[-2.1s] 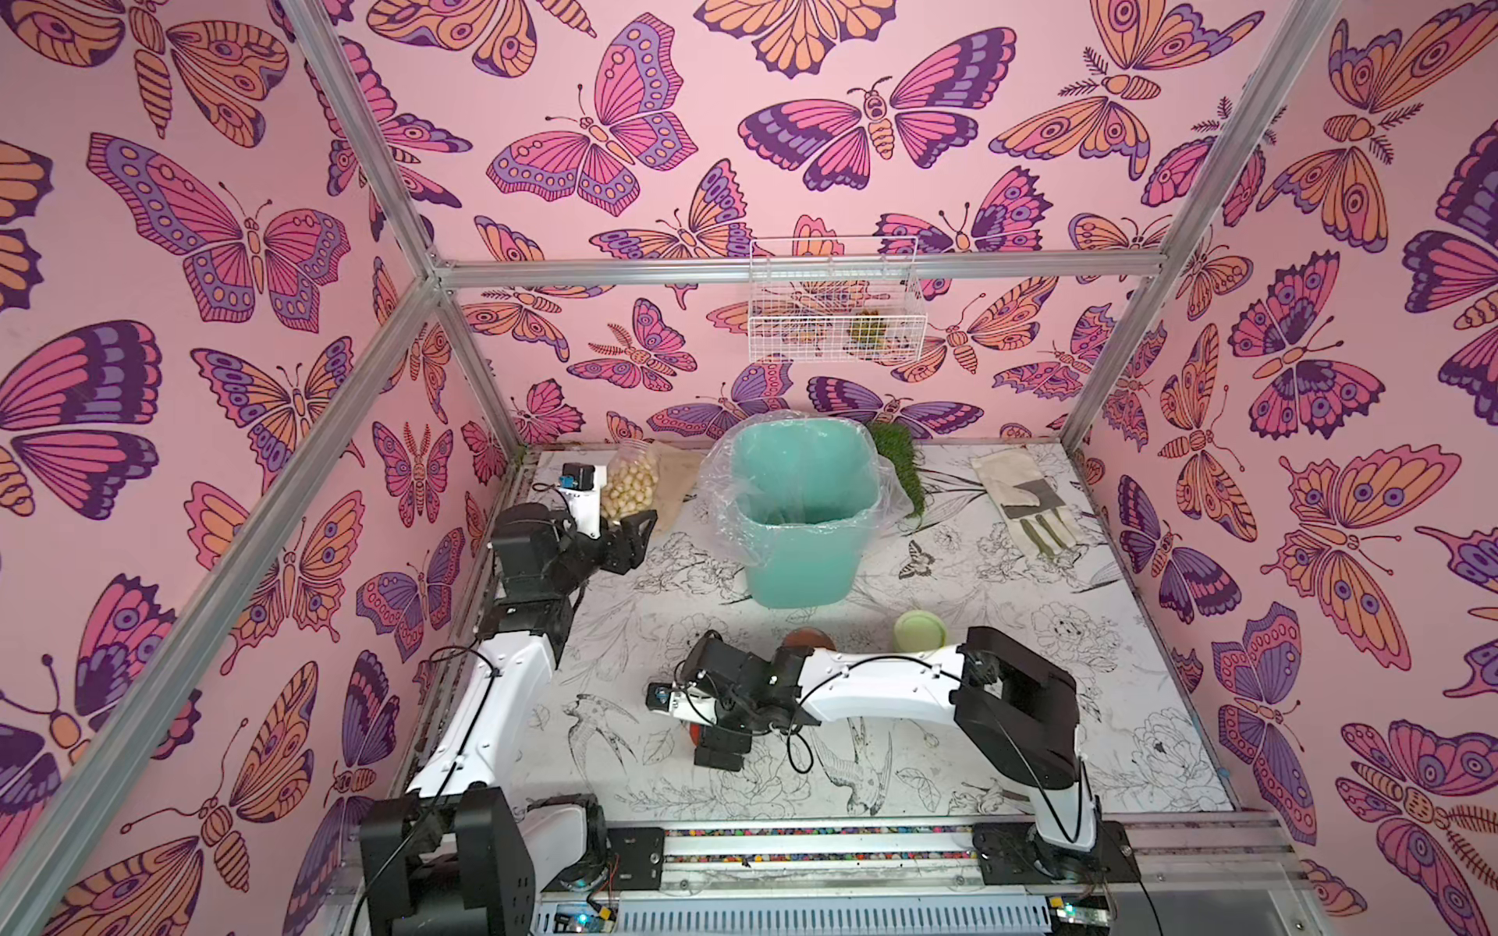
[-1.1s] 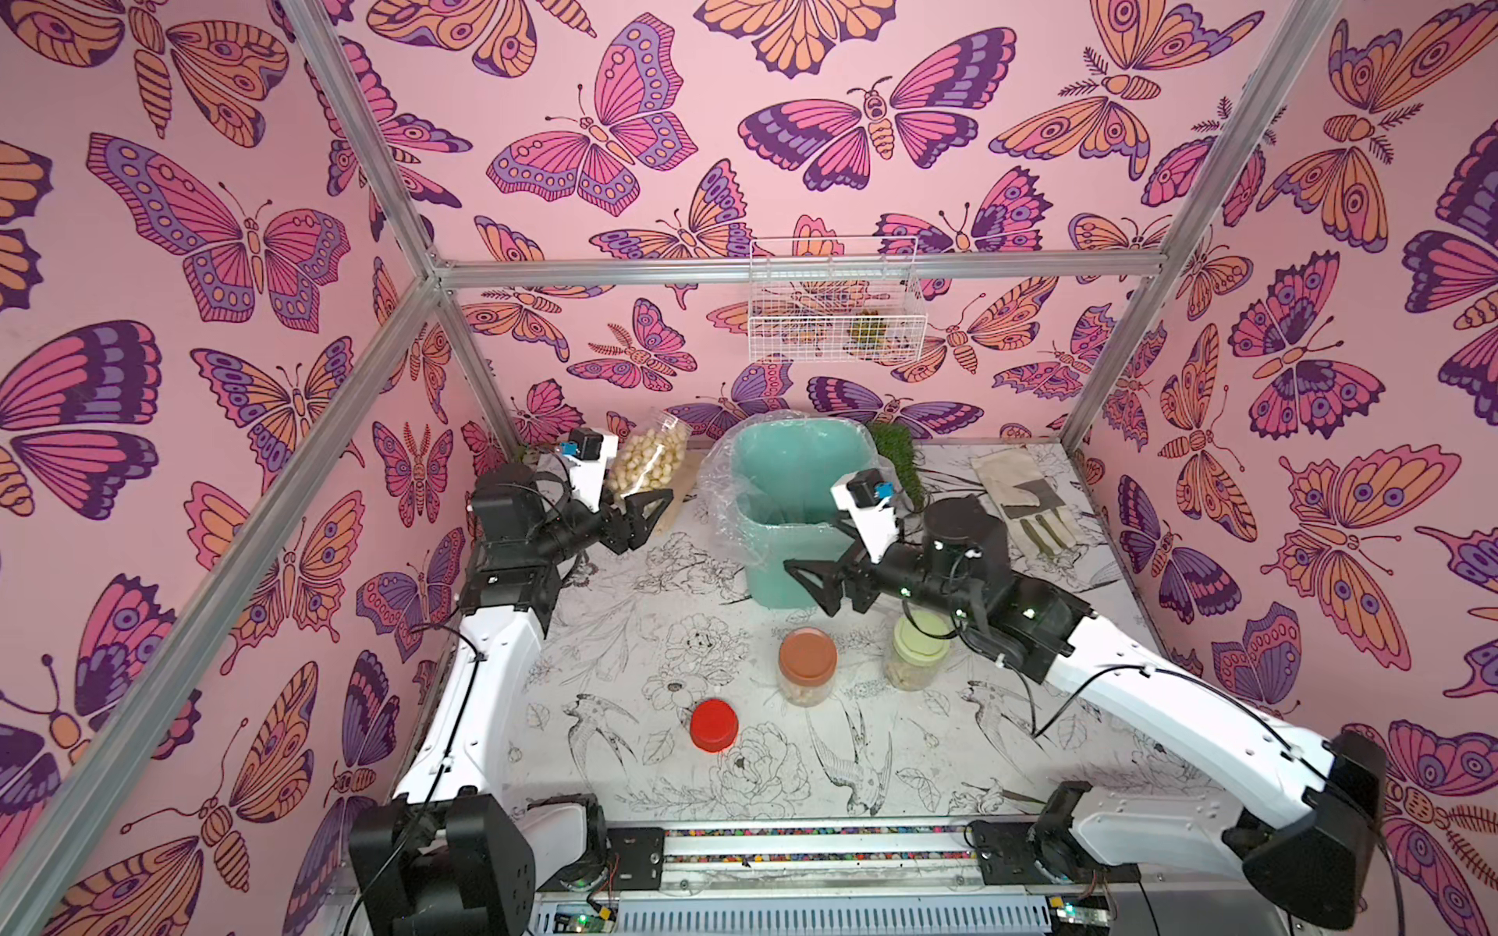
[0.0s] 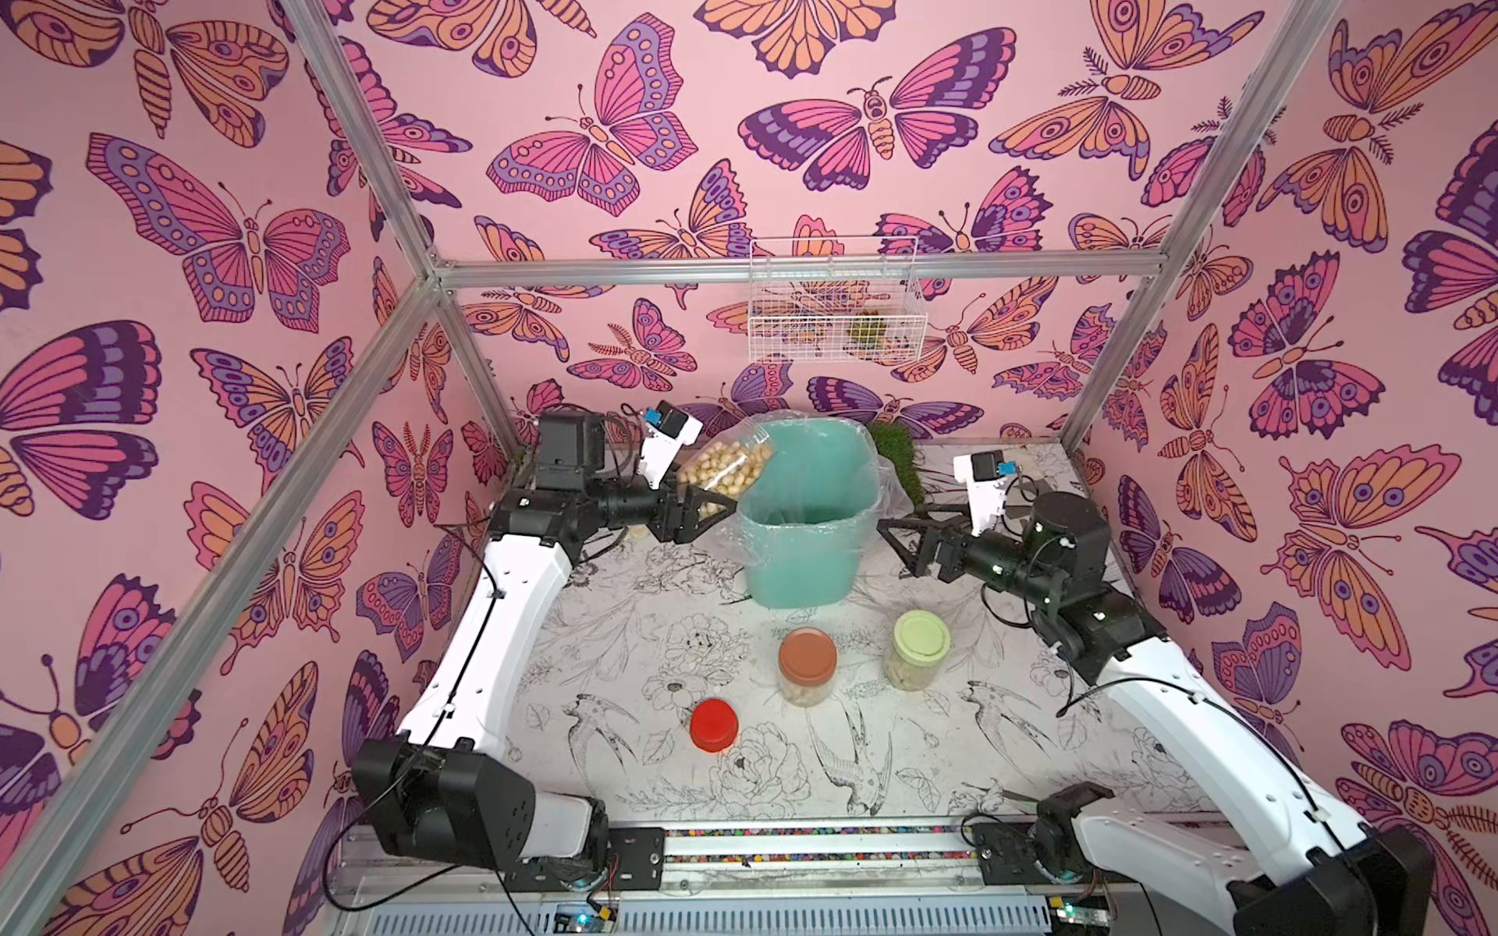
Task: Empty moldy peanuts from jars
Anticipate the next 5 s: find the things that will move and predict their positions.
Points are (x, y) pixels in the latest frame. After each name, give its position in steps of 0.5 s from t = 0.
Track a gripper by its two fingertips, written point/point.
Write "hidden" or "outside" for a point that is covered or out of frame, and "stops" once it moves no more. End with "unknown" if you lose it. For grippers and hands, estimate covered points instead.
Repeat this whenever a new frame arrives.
clear plastic peanut jar: (728, 463) (757, 467) (767, 473) (782, 475) (778, 478) (779, 486) (777, 478) (779, 468) (794, 453) (810, 447) (808, 467)
robot's left gripper: (711, 484)/(735, 506) (732, 492)/(758, 512) (735, 489)/(767, 509) (748, 495)/(785, 506) (753, 503)/(794, 503) (766, 512)/(806, 495) (782, 502)/(816, 472) (788, 497)/(819, 463) (797, 487)/(833, 463) (795, 481)/(831, 473) (789, 500)/(819, 508)
robot's right gripper: (880, 524)/(917, 510) (885, 532)/(923, 519) (889, 531)/(928, 519) (891, 531)/(930, 520) (892, 533)/(930, 526) (898, 532)/(938, 528) (900, 534)/(941, 532) (902, 532)/(941, 532) (900, 500)/(935, 502) (894, 458)/(916, 468) (877, 445)/(886, 448)

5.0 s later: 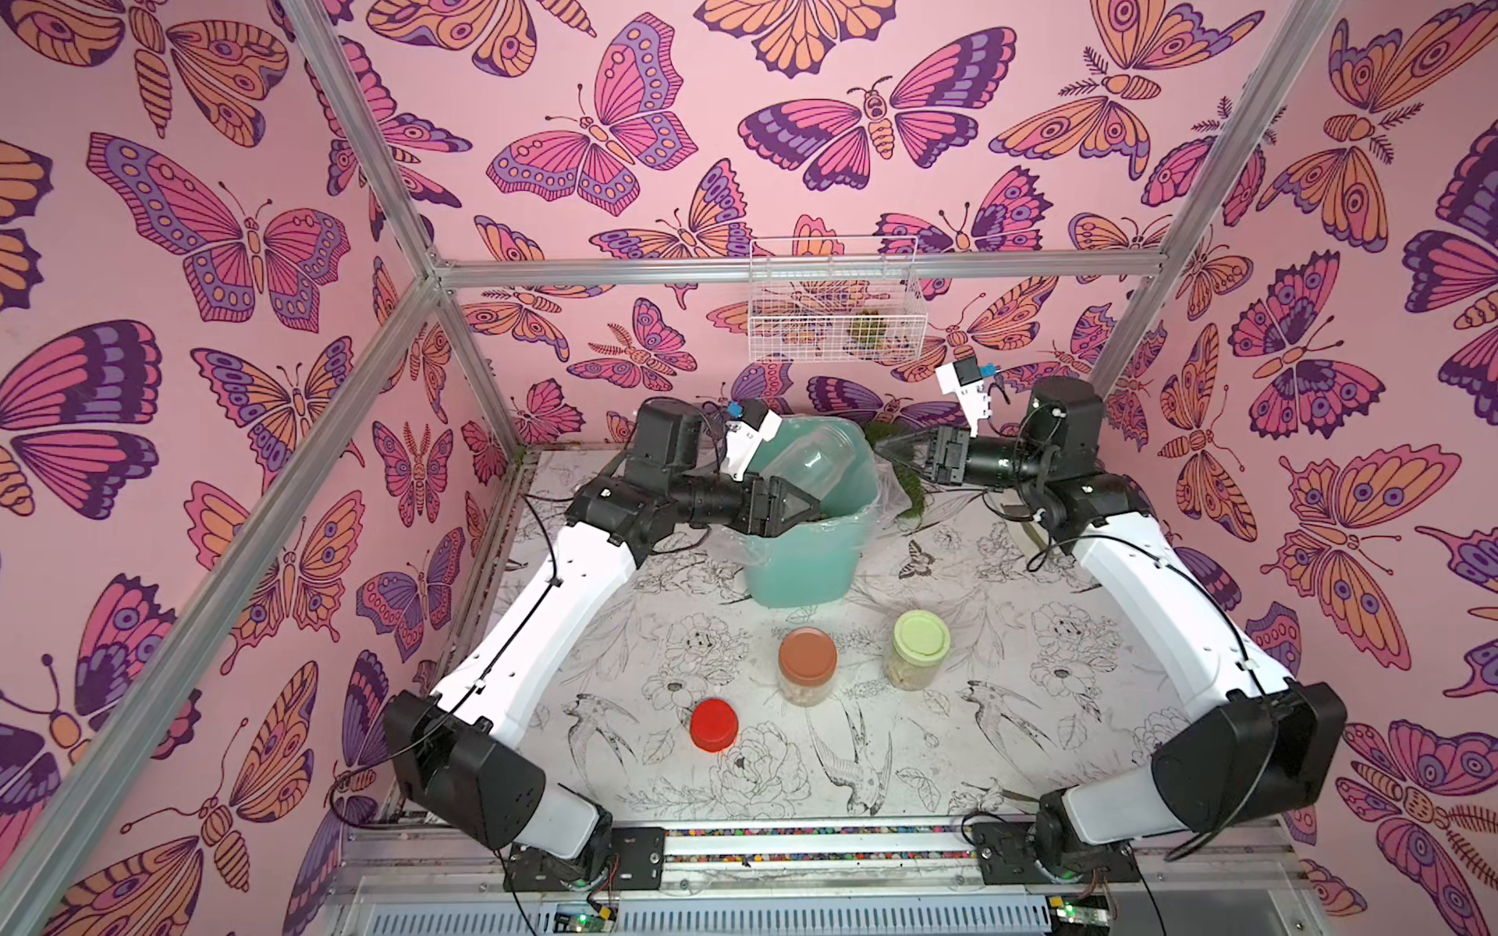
clear plastic peanut jar: (808, 468) (811, 481) (815, 494) (817, 508) (819, 512) (824, 508) (801, 553) (772, 596) (735, 629) (716, 643) (719, 646)
robot's left gripper: (789, 499)/(818, 508) (795, 503)/(814, 520) (799, 518)/(815, 538) (800, 531)/(813, 550) (798, 537)/(809, 556) (767, 530)/(791, 557) (682, 513)/(722, 531) (581, 521)/(638, 509) (561, 543)/(620, 527) stops
robot's right gripper: (876, 446)/(885, 450) (868, 462)/(873, 464) (852, 472)/(856, 471) (834, 492)/(836, 490) (830, 499)/(830, 498) (847, 492)/(848, 492) (847, 509)/(849, 506) (780, 579)/(782, 575) (742, 608)/(745, 604) (719, 619)/(722, 615) (709, 630)/(724, 604)

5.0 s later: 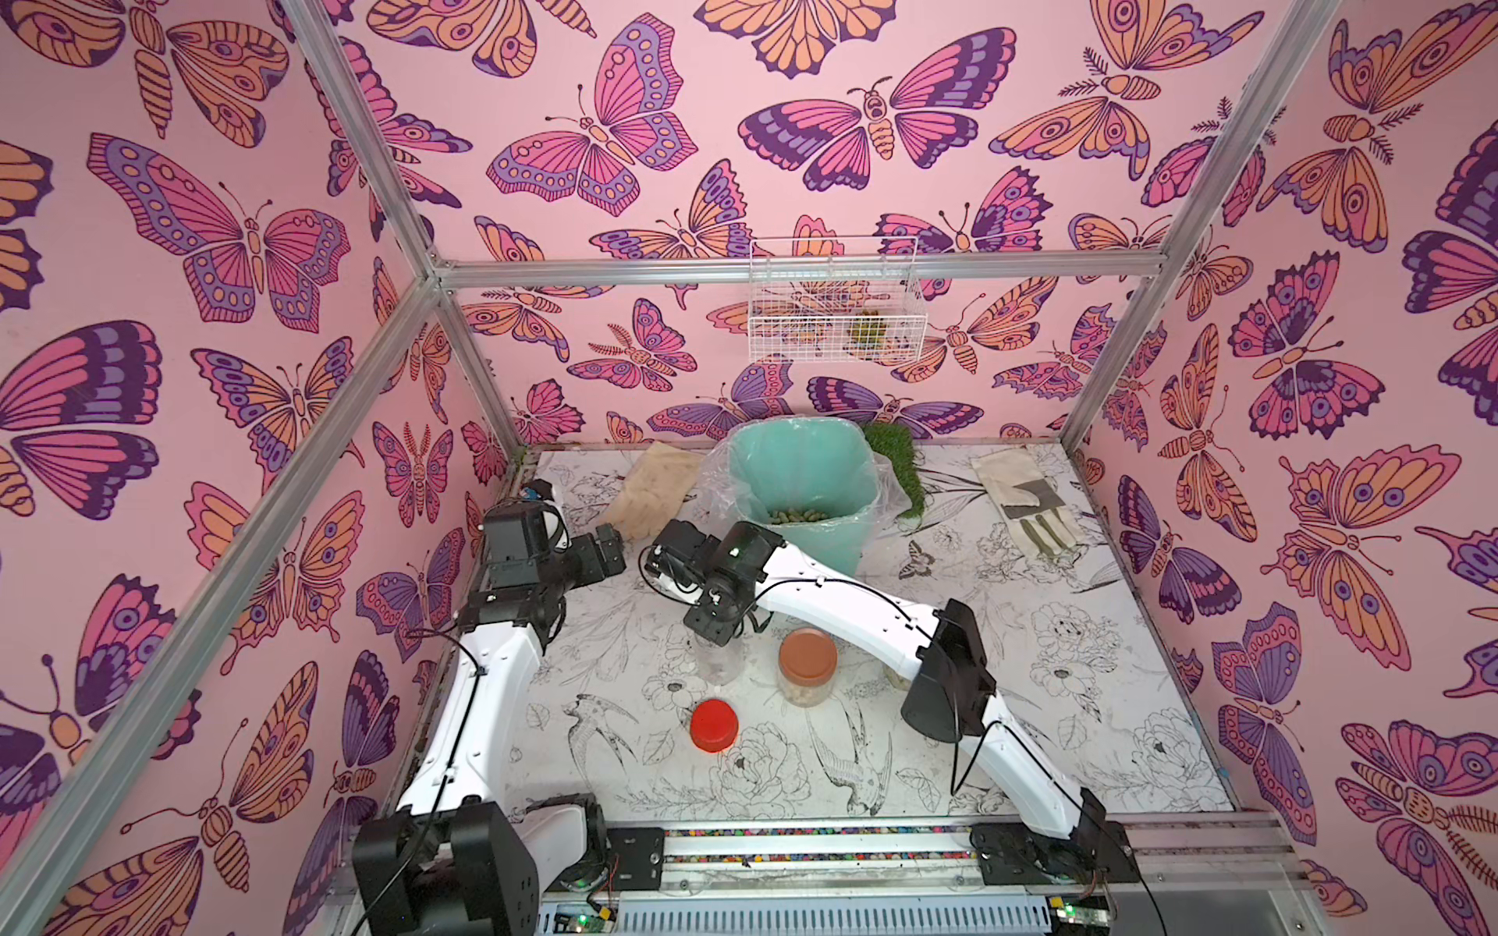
wide clear peanut jar: (805, 667) (805, 667) (805, 667) (805, 667) (805, 667) (804, 665) (799, 657) (819, 586) (822, 524) (816, 518) (810, 526)
brown jar lid: (808, 655) (808, 655) (808, 655) (808, 655) (808, 655) (807, 653) (803, 641) (838, 568) (853, 505) (845, 498) (833, 503)
robot's left gripper: (560, 554)/(619, 537) (563, 553)/(621, 537) (569, 548)/(628, 534) (578, 546)/(635, 535) (579, 546)/(636, 536) (582, 546)/(639, 537) (600, 539)/(653, 536) (658, 505)/(696, 525) (737, 513)/(762, 559) (774, 520)/(796, 568) (784, 526)/(807, 572)
robot's right gripper: (709, 630)/(724, 604) (704, 610)/(737, 564) (777, 631)/(819, 571) (805, 678)/(847, 623) (790, 683)/(833, 634) (785, 685)/(824, 645) (785, 676)/(824, 637) (824, 577)/(860, 557) (839, 505)/(865, 496) (829, 504)/(849, 497) (821, 509)/(836, 503)

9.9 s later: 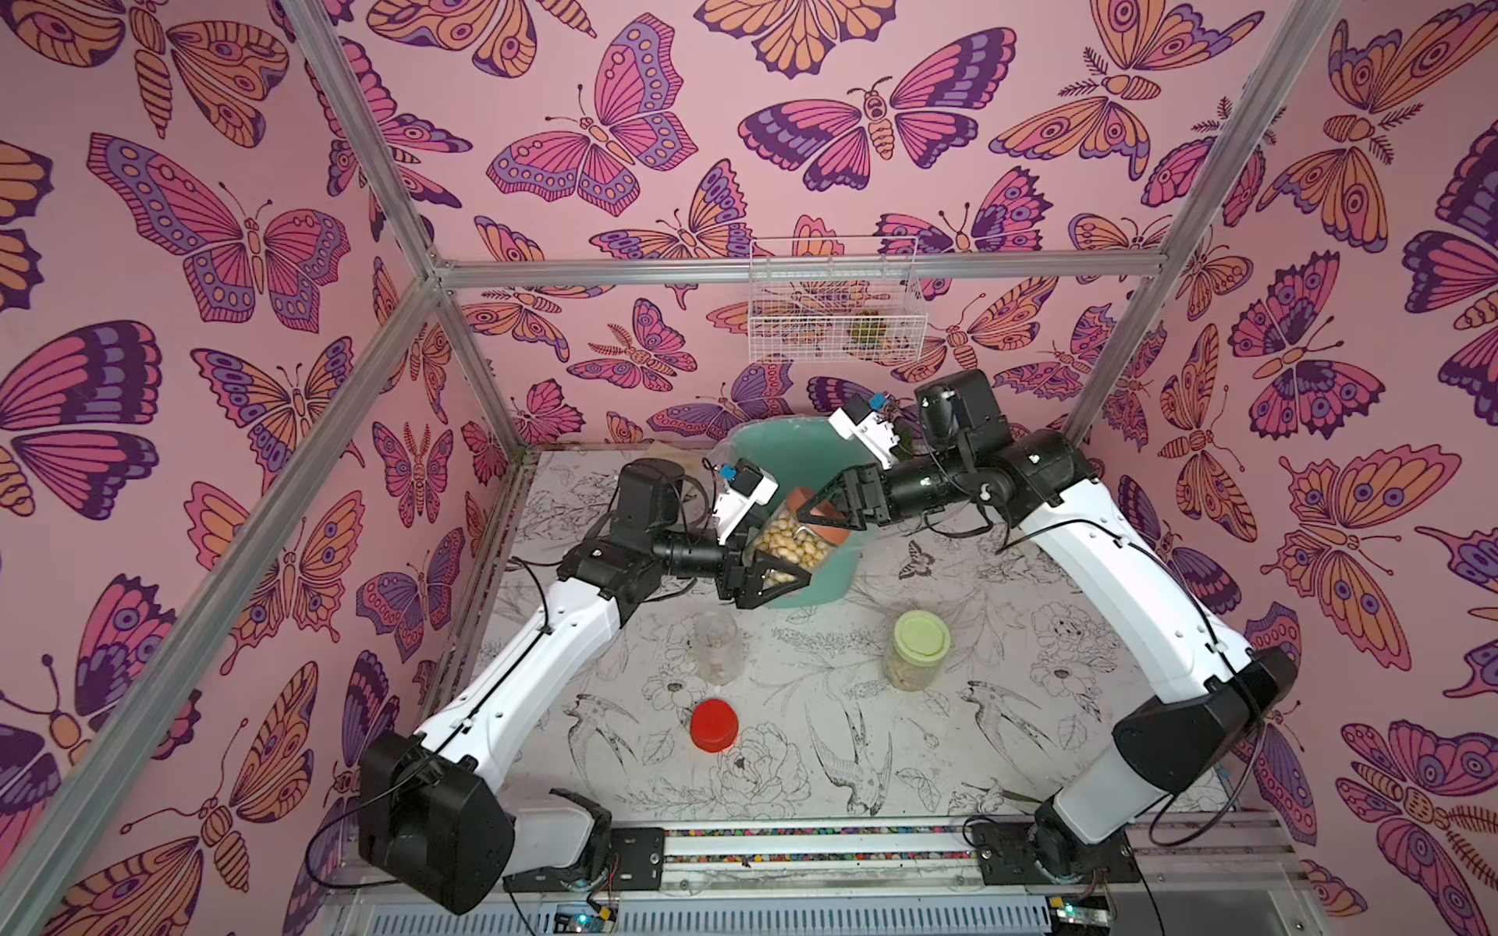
robot's right gripper: (799, 515)/(824, 511) (820, 543)/(820, 505) (814, 526)/(823, 500) (813, 500)/(842, 499) (802, 515)/(837, 520) (796, 513)/(824, 516) (816, 523)/(824, 507) (819, 525)/(824, 501) (819, 495)/(848, 500) (802, 505)/(845, 522) (797, 492)/(840, 510)

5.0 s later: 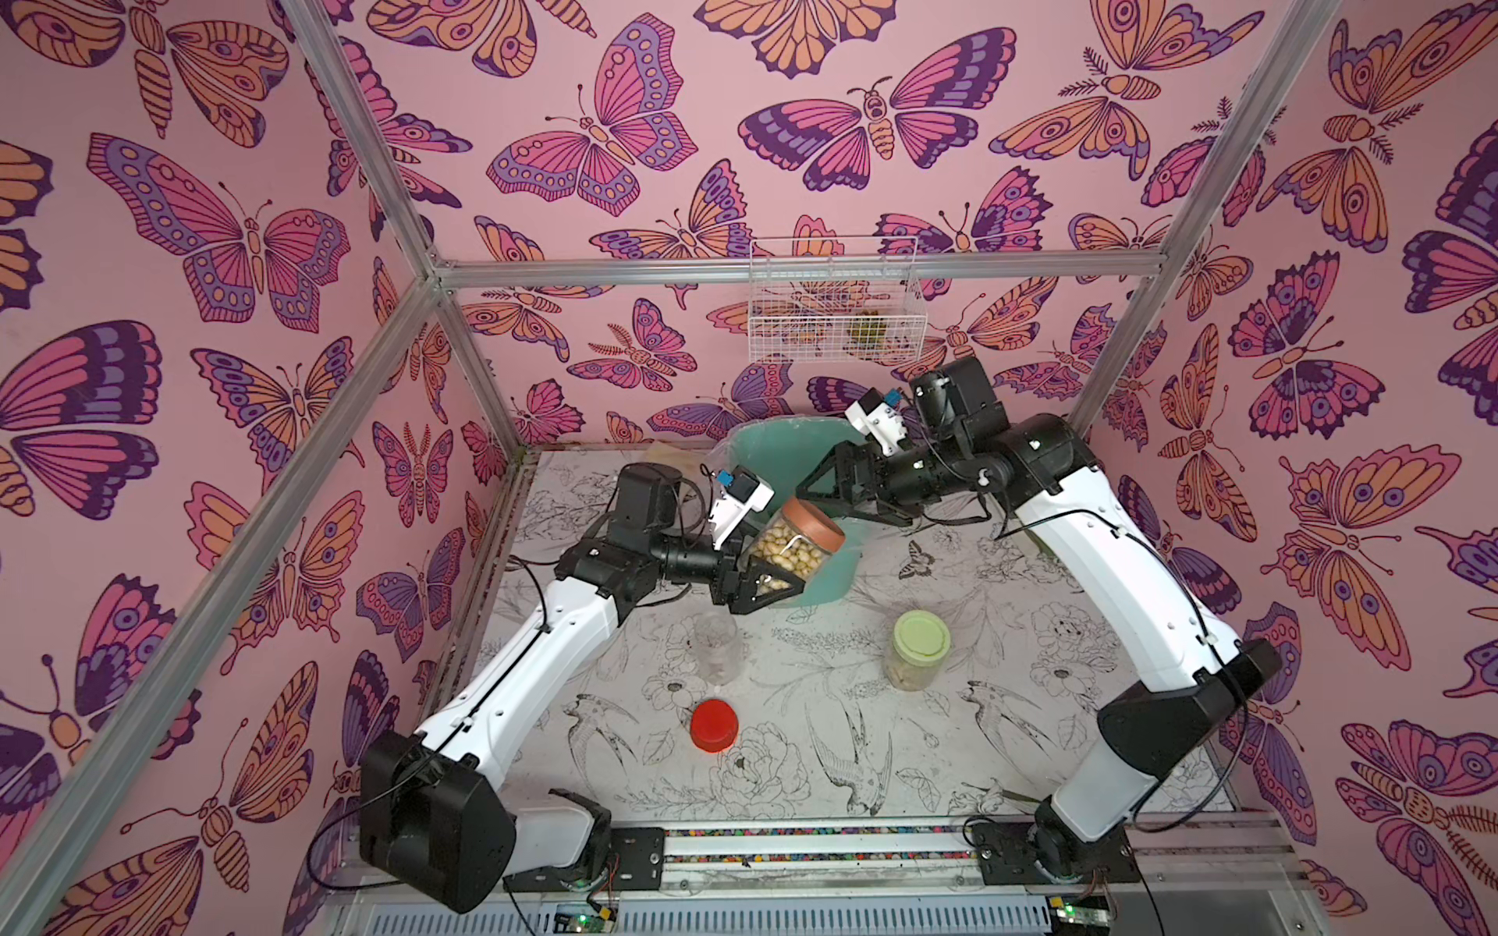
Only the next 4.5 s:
wide clear peanut jar: (793, 545) (792, 545) (791, 545) (793, 545) (784, 536) (742, 503) (689, 478) (664, 480) stops
brown jar lid: (812, 524) (812, 524) (813, 522) (818, 512) (838, 510) (862, 566) (838, 651) (814, 676) stops
robot's left gripper: (787, 554)/(803, 585) (786, 553)/(803, 585) (787, 553)/(803, 585) (790, 558)/(803, 590) (787, 554)/(802, 586) (737, 495)/(772, 527) (669, 473)/(717, 491) (645, 480)/(695, 494) stops
robot's right gripper: (797, 492)/(840, 511) (788, 512)/(831, 525) (792, 516)/(824, 522) (817, 534)/(822, 504) (827, 519)/(829, 480) (859, 594)/(877, 540) (829, 692)/(849, 635) (797, 697)/(821, 650) stops

